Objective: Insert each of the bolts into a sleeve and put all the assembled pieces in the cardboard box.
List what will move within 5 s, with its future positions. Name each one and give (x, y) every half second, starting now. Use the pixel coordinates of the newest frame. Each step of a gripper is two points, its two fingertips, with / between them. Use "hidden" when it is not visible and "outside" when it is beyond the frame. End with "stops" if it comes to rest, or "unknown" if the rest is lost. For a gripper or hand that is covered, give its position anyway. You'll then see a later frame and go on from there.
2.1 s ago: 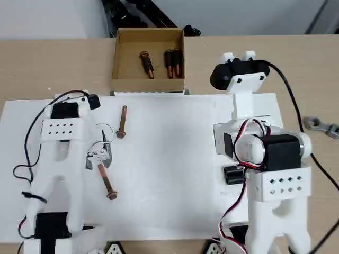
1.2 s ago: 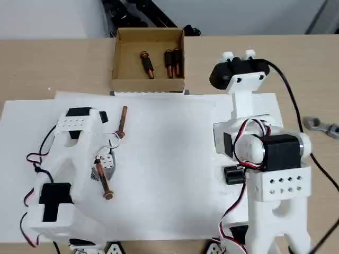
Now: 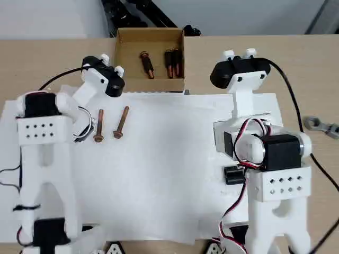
copper-coloured bolt: (100, 126) (100, 126) (100, 126) (100, 126) (95, 123) (89, 117) (82, 112) (81, 121) (84, 139) (86, 153) (86, 153)
copper-coloured bolt: (122, 123) (122, 123) (122, 123) (122, 123) (120, 124) (118, 125) (115, 127) stops
white paper sheet: (128, 165) (128, 165) (128, 165) (128, 165) (126, 166) (124, 168) (122, 169) stops
left gripper: (73, 123)/(84, 139) (71, 117)/(88, 119) (81, 121)/(95, 122) (90, 124)/(102, 125) (89, 123)/(99, 124) (81, 118)/(89, 122) (73, 113)/(80, 119) (72, 121)/(77, 128) (75, 137)/(79, 146) (77, 149)/(81, 158) (72, 145)/(85, 149)
right gripper: (233, 128)/(249, 127) (233, 128)/(249, 127) (233, 128)/(249, 127) (233, 128)/(249, 127) (233, 128)/(249, 127) (234, 128)/(250, 127) (234, 128)/(250, 127) (236, 128)/(252, 127) (240, 127)/(256, 126) (243, 127)/(258, 126) (243, 127)/(258, 126)

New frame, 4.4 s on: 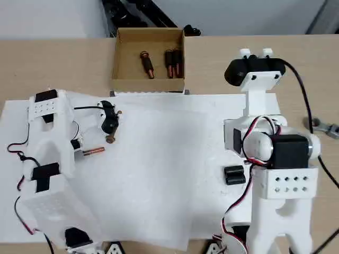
copper-coloured bolt: (86, 153) (86, 153) (86, 153) (86, 153) (86, 153) (86, 154) (85, 155) (81, 150) (78, 144) hidden hidden
copper-coloured bolt: (114, 128) (114, 128) (114, 128) (114, 128) (114, 128) (115, 128) (112, 128) (107, 130) stops
white paper sheet: (121, 170) (121, 170) (121, 170) (121, 170) (121, 170) (121, 170) (118, 171) (114, 172) stops
left gripper: (78, 150)/(81, 159) (73, 146)/(84, 151) (68, 142)/(88, 142) (68, 156)/(87, 147) (68, 171)/(86, 151) (74, 168)/(92, 151) (78, 164)/(92, 153) (76, 151)/(85, 148) (66, 136)/(75, 134) (51, 127)/(61, 124) (46, 126)/(56, 124)

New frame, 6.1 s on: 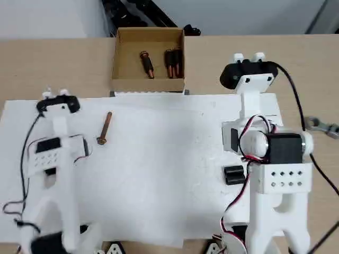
copper-coloured bolt: hidden (88, 169) (88, 168) (88, 167) (87, 166) (74, 144) (64, 128) (64, 131) stops
left gripper: (69, 157)/(78, 154) (75, 164)/(85, 161) (78, 166)/(88, 164) (81, 166)/(90, 164) (83, 165)/(91, 164) (70, 143)/(79, 143) (59, 126)/(69, 126) stops
right gripper: (240, 130)/(256, 129) (240, 130)/(256, 129) (240, 130)/(256, 129) (240, 130)/(256, 129) (240, 130)/(256, 129) (246, 150)/(262, 145) (249, 166)/(264, 159) (240, 172)/(250, 159) (237, 176)/(243, 159) (237, 177)/(238, 159) (237, 176)/(237, 158)

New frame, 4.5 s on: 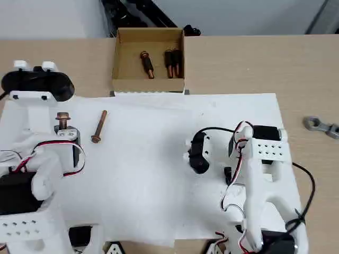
copper-coloured bolt: (63, 131) (63, 131) (61, 135) (60, 137) (60, 137) (63, 136) (67, 117) (69, 86) (77, 63) (89, 59) (98, 79)
black sleeve: (234, 170) (234, 170) (233, 169) (233, 168) hidden (251, 84) (226, 85) (184, 87) (157, 81) hidden (170, 144)
black sleeve: (236, 180) (236, 180) (238, 194) hidden hidden hidden hidden hidden hidden hidden hidden
left gripper: (57, 127)/(69, 127) (57, 127)/(69, 127) (55, 131)/(67, 131) (55, 133)/(66, 133) (54, 133)/(66, 133) (57, 133)/(69, 133) (61, 114)/(72, 113) (63, 82)/(75, 81) (71, 61)/(83, 59) (83, 58)/(96, 57) (92, 79)/(105, 77)
right gripper: (237, 177)/(238, 159) (237, 176)/(237, 158) (236, 178)/(236, 160) (235, 175)/(235, 162) (240, 154)/(243, 145) (244, 109)/(254, 103) (220, 87)/(232, 82) (177, 87)/(190, 81) (150, 81)/(163, 74) (152, 98)/(164, 91) (161, 132)/(173, 124)

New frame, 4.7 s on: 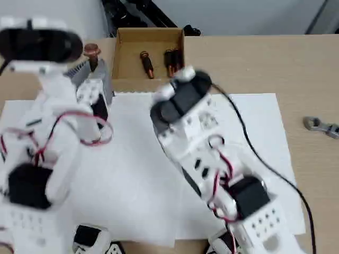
copper-coloured bolt: (94, 60) (101, 92) (128, 98) (138, 99) (142, 104) (146, 110) (149, 115) (146, 117) (138, 122) (143, 126) (146, 127)
black sleeve: hidden (170, 144) (171, 139) (173, 136) (168, 142) (161, 148) (155, 154) (155, 153) stops
left gripper: (88, 60)/(101, 59) (95, 91)/(109, 90) (121, 96)/(135, 94) (132, 98)/(146, 96) (136, 102)/(150, 101) (140, 108)/(153, 106) (143, 112)/(156, 112) (140, 114)/(154, 113) (131, 120)/(146, 118) (136, 124)/(151, 123) (139, 125)/(154, 125)
right gripper: (157, 112)/(169, 105) (163, 144)/(175, 137) (164, 140)/(175, 132) (165, 137)/(177, 129) (161, 142)/(172, 134) (154, 150)/(165, 140) (149, 156)/(159, 145) stops

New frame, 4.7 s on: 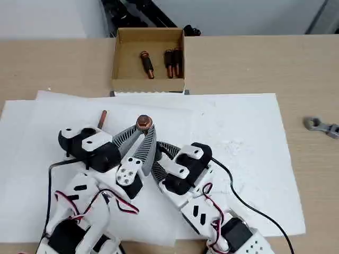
copper-coloured bolt: (145, 128) (146, 127) (147, 126) (149, 126) (150, 129) (153, 137) (157, 148) (166, 140) (174, 124) hidden (166, 50)
black sleeve: (156, 151) (156, 151) (156, 151) (156, 151) (156, 151) (156, 151) (158, 150) (167, 143) (173, 115) (169, 68) (167, 56)
left gripper: (138, 125)/(153, 125) (139, 125)/(154, 124) (141, 124)/(155, 124) (142, 124)/(156, 124) (143, 126)/(158, 126) (146, 129)/(163, 133) (140, 132)/(161, 140) (108, 124)/(118, 126) (71, 130)/(80, 129) (71, 127)/(80, 127) (61, 127)/(70, 127)
right gripper: (148, 153)/(159, 142) (149, 153)/(160, 142) (149, 153)/(160, 142) (149, 153)/(160, 142) (149, 153)/(160, 142) (149, 153)/(160, 142) (151, 152)/(162, 141) (159, 143)/(172, 134) (166, 117)/(179, 110) (163, 70)/(174, 65) (162, 57)/(172, 54)

